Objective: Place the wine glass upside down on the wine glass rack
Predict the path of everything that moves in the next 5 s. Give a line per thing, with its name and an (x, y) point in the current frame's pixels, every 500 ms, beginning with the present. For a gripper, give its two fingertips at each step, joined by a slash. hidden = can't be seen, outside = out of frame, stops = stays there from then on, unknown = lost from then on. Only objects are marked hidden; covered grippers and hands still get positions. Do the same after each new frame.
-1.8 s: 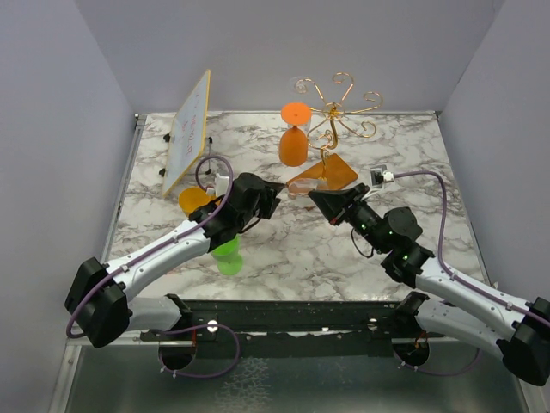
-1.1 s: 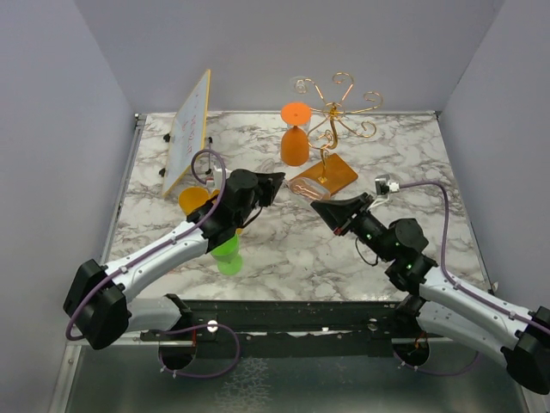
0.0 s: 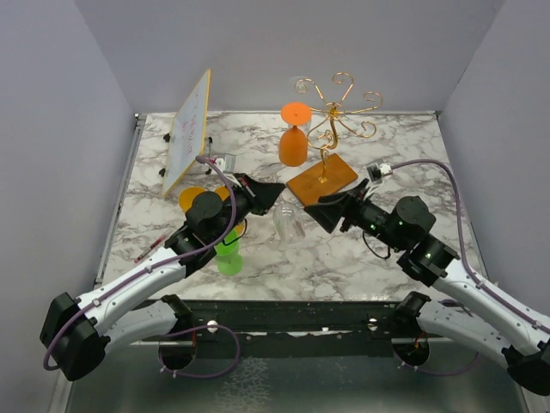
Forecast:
clear wine glass: (285, 214) (290, 224) (292, 228) (294, 234) (300, 227) (312, 203) (324, 180) (321, 168) (317, 162) (312, 163) (310, 166)
robot's left gripper: (283, 183)/(283, 183) (299, 200)/(299, 200) (302, 204)/(302, 204) (303, 203)/(304, 204) (300, 194)/(306, 207) (288, 185)/(303, 202) (261, 172)/(286, 184) (255, 173)/(282, 184) stops
robot's right gripper: (306, 207)/(317, 199) (292, 213)/(299, 206) (288, 216)/(290, 213) (290, 217)/(290, 217) (298, 218)/(298, 218) (330, 186)/(330, 186) (333, 164)/(333, 164) (326, 152)/(326, 152) (323, 146)/(323, 146) (315, 148)/(315, 148) (307, 150)/(307, 150)

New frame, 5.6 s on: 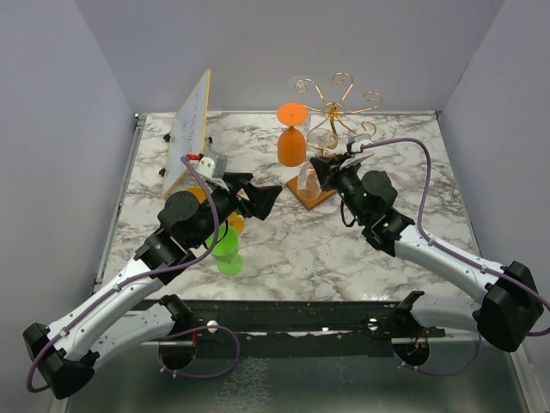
yellow wine glass: (228, 206) (228, 206) (228, 206) (228, 206) (228, 206) (248, 209) (272, 213) (303, 221) (315, 220) (314, 220) (317, 223)
robot's left gripper: (253, 174)/(280, 185) (254, 174)/(281, 186) (239, 167)/(271, 175) (226, 197)/(255, 201) (239, 203)/(253, 205) (243, 206)/(243, 206) (275, 204)/(275, 204) (304, 218)/(304, 218) (316, 223)/(316, 223) (316, 225)/(316, 225) (306, 223)/(317, 235)
robot's right gripper: (314, 157)/(314, 157) (315, 157)/(320, 156) (316, 164)/(335, 160) (340, 182)/(359, 182) (345, 193)/(359, 193) (347, 194)/(360, 195) (345, 201)/(358, 208) (342, 213)/(345, 225) (335, 214)/(335, 228) (329, 219)/(329, 227) (327, 216)/(327, 219)

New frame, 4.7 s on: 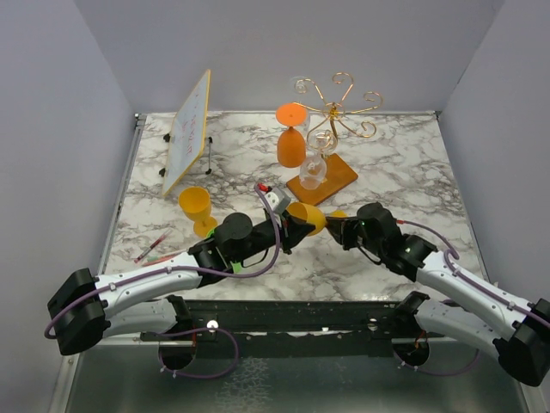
yellow wine glass: (314, 219) (319, 225) (323, 237) (334, 233) (330, 230) (323, 225) (315, 220) (311, 219) (313, 218) (343, 208) (401, 193)
robot's left gripper: (315, 225)/(315, 225) (301, 221)/(317, 236) (305, 202)/(329, 211) (323, 206)/(339, 200) (327, 206)/(333, 201) (328, 205)/(328, 205) (317, 211)/(317, 211) (315, 209)/(315, 209) (316, 211)/(316, 211) (296, 207)/(307, 205) (260, 191)/(277, 190)
robot's right gripper: (327, 220)/(327, 223) (332, 219)/(331, 221) (337, 216)/(338, 217) (336, 212)/(337, 211) (327, 213)/(328, 212) (319, 223)/(330, 210) (324, 232)/(334, 222) (332, 205)/(343, 207) (319, 210)/(321, 210) (338, 203)/(338, 203) (393, 182)/(393, 182)

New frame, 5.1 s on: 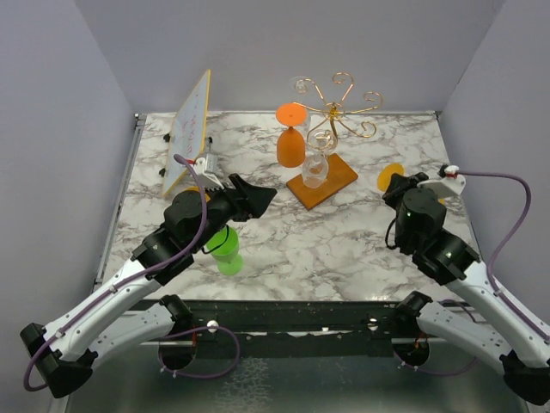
yellow wine glass: (412, 190) (443, 158) (433, 86) (376, 79) (367, 88) (359, 98) (368, 103) (376, 108) (382, 112) (374, 115) (361, 119)
robot's left gripper: (257, 190)/(274, 189) (246, 191)/(266, 190) (246, 191)/(269, 190) (245, 191)/(268, 190) (246, 192)/(268, 191) (247, 194)/(269, 193) (246, 195)/(269, 195) (244, 198)/(267, 197) stops
robot's right gripper: (397, 174)/(397, 174) (432, 136)/(432, 136) (421, 66)/(421, 66) (376, 69)/(376, 69) (366, 79)/(366, 79) (360, 88)/(360, 88) (362, 93)/(362, 93) (370, 94)/(370, 94) (380, 92)/(380, 92) (373, 90)/(376, 93) (371, 84)/(381, 93)

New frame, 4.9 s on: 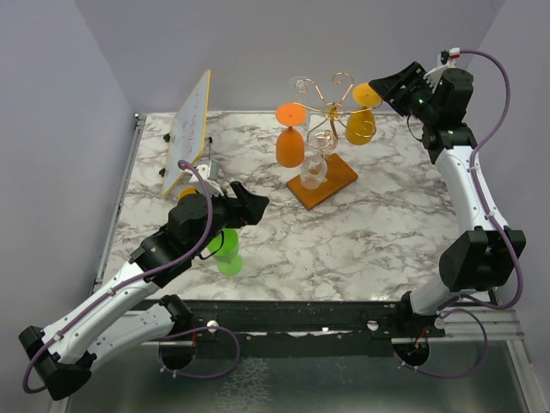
green wine glass: (225, 249) (225, 249) (225, 249) (225, 249) (233, 250) (269, 247) (307, 231) (315, 214) (308, 212) stops
robot's left gripper: (244, 199)/(267, 198) (238, 199)/(267, 200) (223, 217)/(244, 221) (230, 243)/(243, 246) (240, 251)/(240, 251) (276, 244)/(276, 244) (304, 226)/(304, 226) (311, 211)/(311, 211) (300, 208)/(300, 208) stops
robot's right gripper: (371, 84)/(380, 92) (382, 90)/(394, 100) (394, 156)/(408, 166) (384, 199)/(396, 208) (378, 217)/(388, 226) (368, 225)/(374, 234) (356, 220)/(363, 230) (344, 222)/(354, 228) (354, 204)/(364, 209) (331, 213)/(339, 214) (332, 211)/(332, 211)

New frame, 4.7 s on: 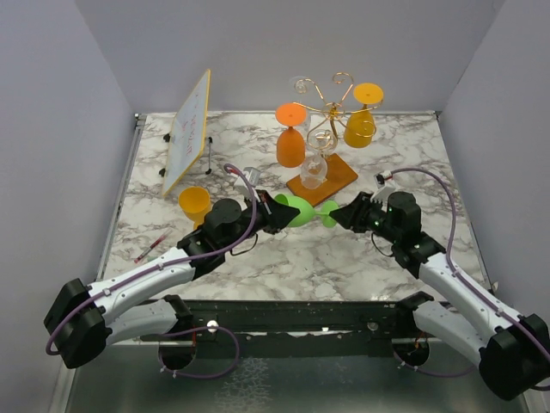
green wine glass: (302, 212) (306, 210) (301, 226) (284, 250) (276, 261) (273, 263) (271, 256) (270, 244) (267, 239) stops
robot's left gripper: (299, 209)/(299, 209) (280, 214)/(295, 217) (263, 199)/(285, 212) (292, 233)/(307, 239) (296, 244)/(300, 245) (299, 250)/(299, 250) (288, 230)/(288, 230) (280, 224)/(280, 224) (278, 219)/(278, 219) stops
robot's right gripper: (331, 213)/(335, 214) (337, 208)/(337, 208) (331, 210)/(331, 210) (306, 228)/(306, 228) (303, 231)/(303, 231) (300, 237)/(304, 231) (310, 217)/(321, 212) (295, 208)/(301, 216) (288, 203)/(291, 209) (284, 206)/(286, 211) (279, 207)/(280, 212)

